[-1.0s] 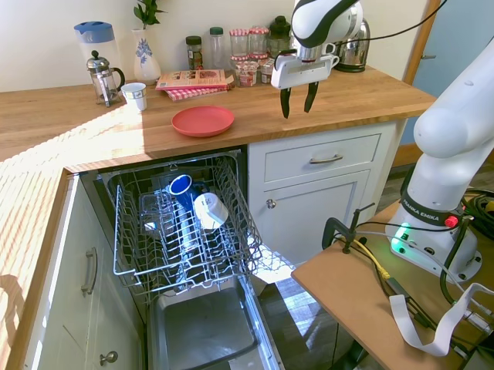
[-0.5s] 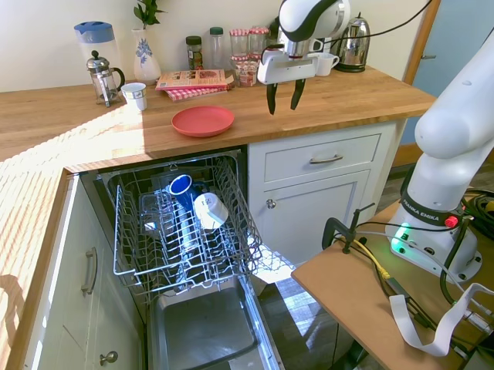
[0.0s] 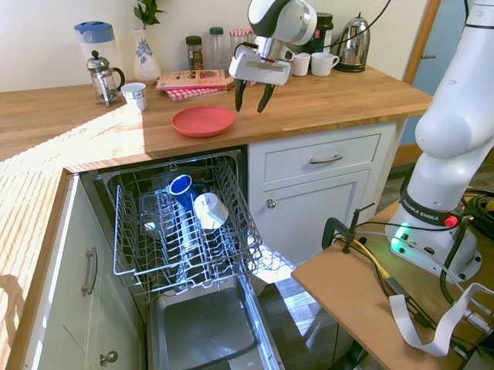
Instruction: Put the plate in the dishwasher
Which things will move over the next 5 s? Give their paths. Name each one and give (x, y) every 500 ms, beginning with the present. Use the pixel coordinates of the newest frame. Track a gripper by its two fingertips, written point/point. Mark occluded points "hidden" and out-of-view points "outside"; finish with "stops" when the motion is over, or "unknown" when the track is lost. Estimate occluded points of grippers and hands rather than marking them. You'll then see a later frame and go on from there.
red plate: (203, 121) (203, 121) (203, 121) (201, 122) (198, 123) (191, 124) (184, 100) (163, 155) (162, 204) (165, 218) (169, 227)
gripper: (292, 224)/(279, 231) (272, 231)/(259, 236) (264, 236)/(251, 242) (262, 237)/(251, 242) (259, 240)/(254, 242) (253, 241)/(253, 241) (256, 219)/(256, 219) (266, 284)/(266, 284) (260, 344)/(260, 344) (254, 352)/(254, 352) (256, 368)/(256, 368)

